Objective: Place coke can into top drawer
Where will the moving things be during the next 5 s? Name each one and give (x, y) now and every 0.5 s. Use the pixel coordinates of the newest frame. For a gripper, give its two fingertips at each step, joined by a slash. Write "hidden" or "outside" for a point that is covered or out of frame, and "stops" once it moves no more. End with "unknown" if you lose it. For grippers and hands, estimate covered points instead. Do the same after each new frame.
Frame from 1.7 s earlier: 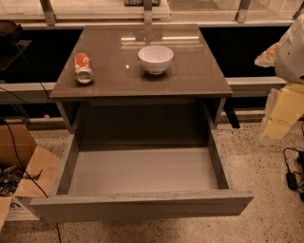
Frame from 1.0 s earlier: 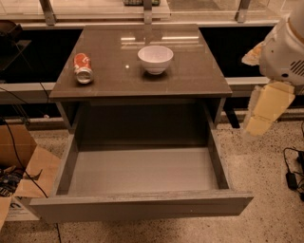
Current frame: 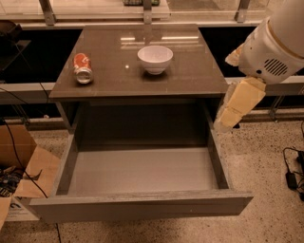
robot gripper with yellow fingers: (221, 128)/(227, 59) (185, 108)/(202, 49) (153, 96)/(172, 44) (130, 89)/(146, 41) (119, 85)/(135, 40) (105, 85)/(121, 43) (91, 85)/(107, 46) (79, 85)/(95, 48) (73, 84)/(90, 52) (71, 85)/(88, 56) (69, 84)/(86, 58)

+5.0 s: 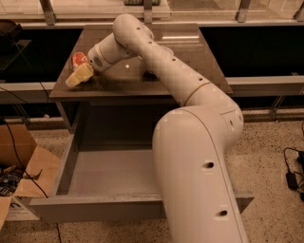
red coke can: (82, 67) (76, 64) (73, 64) (82, 59) (95, 65) (112, 78) (124, 101) (131, 128) (132, 148) (128, 159) (127, 165)
robot gripper with yellow fingers: (69, 84)/(86, 58) (72, 78)/(83, 60) (74, 75)/(82, 60) (83, 72)/(90, 56) (98, 80)/(105, 62) (117, 93)/(124, 73) (132, 116)/(137, 94) (141, 142)/(145, 119) (138, 160)/(143, 139) (131, 170)/(138, 150) (126, 175)/(136, 156)

